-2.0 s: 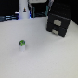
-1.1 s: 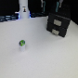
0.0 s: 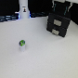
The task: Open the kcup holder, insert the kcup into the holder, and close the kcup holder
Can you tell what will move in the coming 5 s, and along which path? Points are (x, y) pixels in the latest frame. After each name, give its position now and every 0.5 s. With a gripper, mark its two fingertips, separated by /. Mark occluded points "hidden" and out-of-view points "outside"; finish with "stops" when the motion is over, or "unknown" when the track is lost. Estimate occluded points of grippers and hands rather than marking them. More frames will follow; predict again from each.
black k-cup holder drawer with silver handle: (59, 21) (59, 21) (59, 21) (59, 21) (59, 21) (59, 21) (58, 23) (58, 25) (57, 27) (57, 29) (56, 30)
robot gripper with teal fingertips: (54, 11)/(65, 15) (54, 15)/(64, 19) (53, 20)/(63, 23) (53, 23)/(62, 25) (53, 23)/(62, 25) (53, 23)/(61, 26) (53, 26)/(61, 28) (52, 30)/(60, 32) (50, 33)/(60, 37) (49, 36)/(59, 41) (48, 38)/(59, 44)

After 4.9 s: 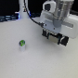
white k-cup with green lid: (22, 45) (22, 45) (22, 45) (22, 45) (22, 45) (22, 45) (22, 45) (22, 45) (22, 45) (23, 46) (25, 43)
robot gripper with teal fingertips: (48, 39)/(58, 44) (47, 37)/(60, 43) (43, 33)/(55, 41) (39, 29)/(49, 39) (34, 27)/(40, 39) (28, 27)/(31, 40) (23, 33)/(25, 45) (21, 38)/(21, 50) (21, 41)/(21, 53) (22, 43)/(22, 50) (23, 40)/(24, 45)

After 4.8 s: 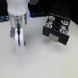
white k-cup with green lid: (23, 46) (27, 38) (31, 29) (38, 24) (44, 18) (50, 14) (54, 14) (55, 17) (54, 18) (54, 19) (55, 19)
robot gripper with teal fingertips: (22, 44)/(22, 49) (25, 35)/(26, 40) (28, 25)/(30, 31) (34, 21)/(38, 25) (41, 16)/(46, 19) (46, 13)/(53, 15) (50, 13)/(57, 15) (51, 15)/(58, 17) (51, 17)/(57, 19) (51, 17)/(57, 20) (52, 17)/(58, 20)

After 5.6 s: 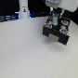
white k-cup with green lid: (56, 19) (56, 20) (58, 21) (58, 23) (57, 25) (57, 26) (57, 26) (57, 26) hidden hidden hidden
robot gripper with teal fingertips: (52, 18)/(59, 20) (53, 19)/(59, 21) (55, 19)/(62, 21) (55, 21)/(61, 23) (54, 23)/(60, 25) (53, 22)/(62, 25) (52, 20)/(64, 23) (50, 21)/(63, 24) (49, 25)/(61, 29) (48, 30)/(61, 33) (48, 35)/(60, 38)

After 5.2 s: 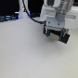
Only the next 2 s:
black k-cup holder drawer with silver handle: (57, 29) (57, 26) (58, 24) (58, 22) (59, 21)
robot gripper with teal fingertips: (48, 37)/(60, 40) (50, 34)/(61, 35) (53, 31)/(62, 31) (55, 28)/(63, 27) (56, 26)/(63, 25)

